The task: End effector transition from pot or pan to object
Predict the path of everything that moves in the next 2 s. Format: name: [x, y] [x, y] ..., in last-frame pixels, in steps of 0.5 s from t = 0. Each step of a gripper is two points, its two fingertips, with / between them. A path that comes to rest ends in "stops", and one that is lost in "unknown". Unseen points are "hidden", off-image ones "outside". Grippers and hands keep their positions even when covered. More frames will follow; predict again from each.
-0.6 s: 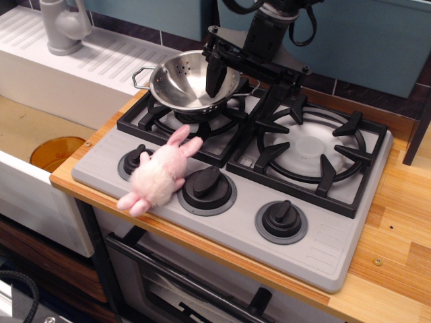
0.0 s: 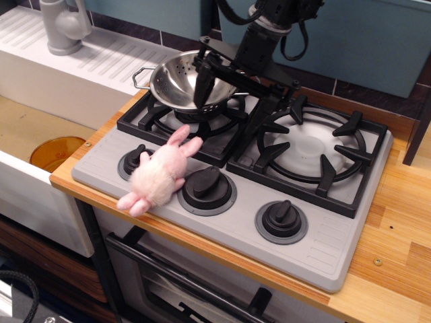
black robot gripper: [199, 108]/[250, 135] [183, 102]/[235, 132] [164, 96]/[215, 131] [150, 123]/[201, 154] [141, 139]/[192, 168]

